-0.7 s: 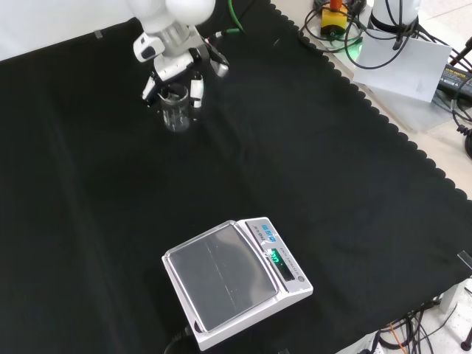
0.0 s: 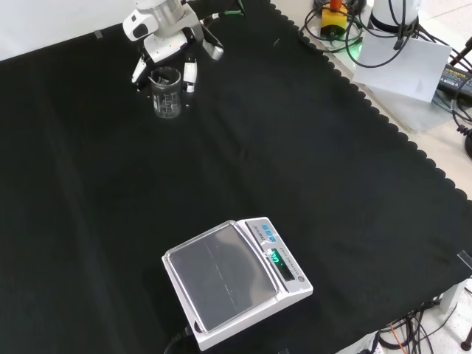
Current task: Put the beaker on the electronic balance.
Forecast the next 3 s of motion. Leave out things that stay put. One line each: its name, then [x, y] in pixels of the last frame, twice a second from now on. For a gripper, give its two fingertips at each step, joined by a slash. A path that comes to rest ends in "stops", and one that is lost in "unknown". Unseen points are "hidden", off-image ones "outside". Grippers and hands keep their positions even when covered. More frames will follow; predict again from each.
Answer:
clear glass beaker: [167, 92] [171, 122] [185, 168] [204, 214] [223, 242] [223, 251] [223, 251]
robot gripper: [148, 92]/[185, 102] [152, 122]/[192, 130] [164, 174]/[207, 176] [183, 223]/[229, 217] [201, 255]/[246, 241] [201, 263]/[246, 248] [198, 265]/[247, 250]

